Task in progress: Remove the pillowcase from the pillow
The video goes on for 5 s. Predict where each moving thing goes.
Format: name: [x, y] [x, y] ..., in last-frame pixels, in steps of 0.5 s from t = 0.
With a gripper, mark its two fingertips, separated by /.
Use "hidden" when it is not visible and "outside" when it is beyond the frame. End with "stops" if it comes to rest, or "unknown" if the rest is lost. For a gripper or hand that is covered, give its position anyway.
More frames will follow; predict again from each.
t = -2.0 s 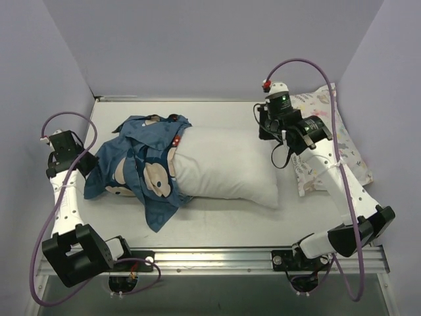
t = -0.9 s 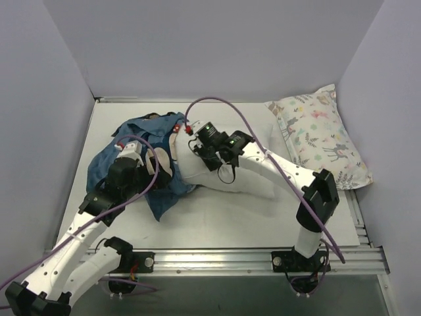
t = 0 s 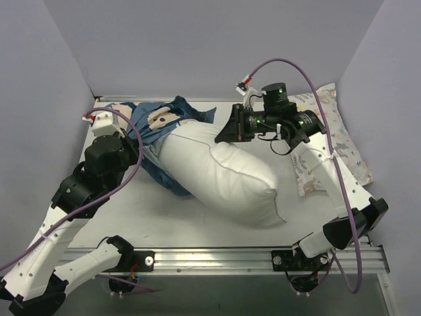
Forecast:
white pillow: [212, 169] [230, 163] [232, 158] [233, 157] [235, 154] [234, 153] [219, 160] [219, 164] [220, 171] [220, 169] [223, 168]
blue cartoon pillowcase: [153, 136] [159, 152] [170, 145] [171, 143] [172, 137] [170, 136] [152, 142] [154, 150] [152, 150] [153, 149] [155, 148]
robot's left gripper: [136, 142]/[136, 142] [169, 145]/[169, 145] [185, 129]/[185, 129] [185, 127]/[202, 125] [176, 148]/[198, 148] [162, 144]/[162, 144] [119, 142]/[119, 142] [137, 159]/[137, 159] [138, 157]/[138, 157] [140, 155]/[140, 155] [142, 153]/[142, 153]
robot's right gripper: [216, 140]/[216, 140] [232, 137]/[242, 139] [225, 132]/[249, 128] [226, 149]/[226, 149] [225, 144]/[226, 144] [228, 142]/[228, 142] [230, 136]/[230, 136] [207, 158]/[227, 146] [204, 166]/[222, 150] [191, 163]/[210, 144] [192, 184]/[202, 169]

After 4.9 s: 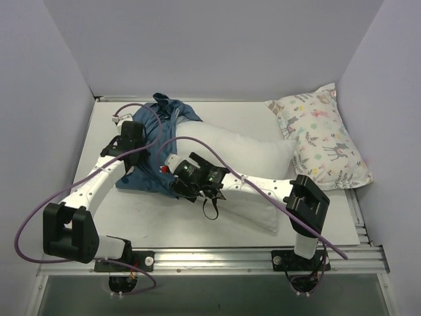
white pillow: [221, 169] [230, 165] [235, 168] [234, 176] [232, 181] [230, 176] [230, 165] [228, 152] [227, 142] [239, 144] [223, 158]
blue cartoon pillowcase: [153, 149] [163, 144] [169, 140] [165, 141] [162, 145] [160, 154] [154, 169] [152, 175] [153, 173] [159, 166] [158, 167]
robot's left gripper: [142, 154]/[142, 154] [139, 150]/[159, 143] [158, 158]/[179, 154] [156, 146]/[156, 146] [135, 143]/[135, 143] [135, 145]/[135, 145] [128, 157]/[128, 157] [132, 166]/[132, 166] [132, 164]/[132, 164] [133, 164]/[133, 164] [129, 162]/[138, 155]
robot's right gripper: [191, 189]/[203, 170] [208, 163]/[208, 162] [210, 156]/[210, 156] [212, 154]/[213, 154] [213, 156]/[213, 156] [221, 157]/[222, 156] [233, 152]/[234, 152] [236, 113]/[237, 113] [241, 109]/[241, 109] [250, 103]/[251, 103] [204, 135]/[209, 134]

